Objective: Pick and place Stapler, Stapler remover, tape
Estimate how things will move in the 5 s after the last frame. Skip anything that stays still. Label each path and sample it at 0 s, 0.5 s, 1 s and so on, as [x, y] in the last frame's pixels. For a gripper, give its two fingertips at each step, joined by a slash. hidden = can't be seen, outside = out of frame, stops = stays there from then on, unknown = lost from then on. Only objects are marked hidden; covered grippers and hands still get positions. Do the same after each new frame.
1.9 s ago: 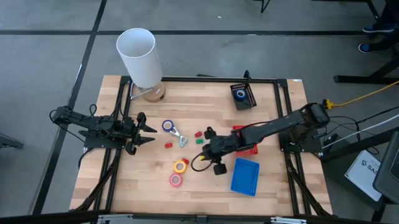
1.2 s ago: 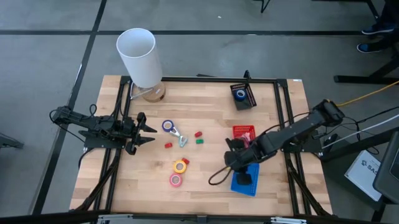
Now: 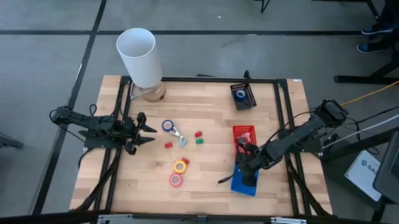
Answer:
robot's right gripper: [242, 171]/[242, 167] [242, 175]/[243, 166] [232, 159]/[230, 150] [221, 145]/[219, 136] [214, 145]/[211, 135] [208, 141]/[206, 131] [201, 142]/[200, 134] [199, 145]/[198, 137] [200, 145]/[199, 139] [203, 146]/[203, 143] [208, 142]/[207, 139]

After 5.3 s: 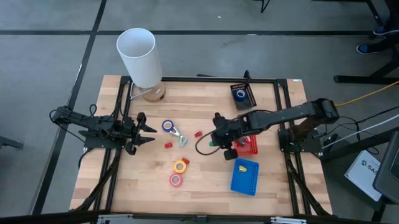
small green stapler: [213, 144] [224, 153] hidden hidden hidden hidden [249, 176] stops
robot's right gripper: [214, 146]/[213, 143] [226, 156]/[226, 153] [240, 160]/[240, 157] [247, 169]/[248, 167] [246, 172]/[247, 167] [242, 169]/[244, 162] [233, 163]/[232, 156] [217, 150]/[215, 143] [209, 143]/[207, 136] [201, 136]/[200, 129] [199, 135]/[197, 129]

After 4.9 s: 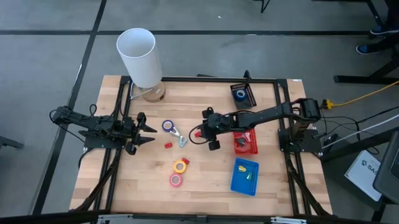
small red stapler: [198, 134] [198, 134] [198, 134] [198, 133] [198, 136] [202, 143] hidden hidden hidden hidden [243, 172]
robot's right gripper: [199, 136]/[198, 129] [198, 135]/[196, 128] [198, 136]/[196, 130] [198, 135]/[197, 133] [197, 139]/[196, 137] [201, 145]/[200, 142] [209, 157]/[208, 154] [227, 171]/[226, 169] [246, 180]/[246, 177] [250, 176]/[250, 173] [246, 174]/[246, 170]

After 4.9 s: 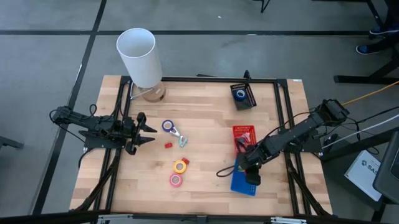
small red stapler: [185, 161] [185, 161] [185, 161] [185, 161] [185, 161] [185, 161] [185, 160] [184, 155] [189, 150] [211, 157] [233, 164]
robot's right gripper: [247, 174]/[247, 171] [246, 176]/[247, 169] [240, 175]/[239, 167] [207, 152]/[204, 143] [190, 151]/[189, 142] [189, 162]/[189, 154] [186, 163]/[186, 154] [185, 155]/[185, 152] [189, 147]/[189, 144] [213, 147]/[212, 144] [236, 166]/[236, 163]

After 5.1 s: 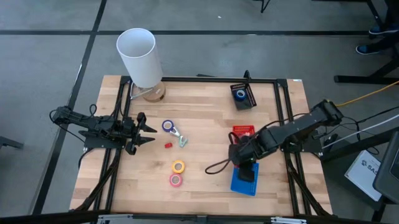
small red stapler: [237, 166] hidden hidden hidden hidden [244, 172] stops
yellow tape roll: [178, 167] [178, 167] [178, 167] [178, 167] [178, 167] [178, 167] [178, 167] [179, 167] [179, 167] [180, 168] [189, 149]
robot's right gripper: [240, 166]/[241, 164] [251, 175]/[252, 172] [248, 174]/[249, 169] [247, 175]/[249, 167] [237, 176]/[236, 167] [221, 163]/[217, 154] [205, 160]/[200, 154] [198, 165]/[191, 160] [185, 170]/[178, 166] [186, 172]/[183, 171] [190, 162]/[189, 161]

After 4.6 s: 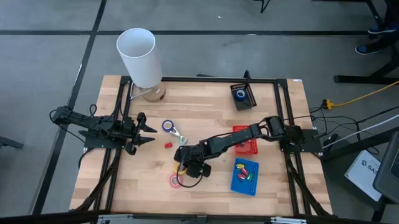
yellow tape roll: [180, 168] [191, 145] [202, 122] [221, 102] [239, 95] [244, 94] [243, 96] [242, 97] [242, 102] [241, 103] hidden
robot's right gripper: [187, 172]/[184, 171] [193, 158]/[192, 157] [204, 128]/[203, 127] [223, 107]/[223, 105] [238, 97]/[239, 96] [243, 97]/[244, 96] [242, 99]/[242, 98] [242, 100]/[243, 98] [242, 101]/[244, 99] [242, 103]/[245, 99] [232, 101]/[234, 96]

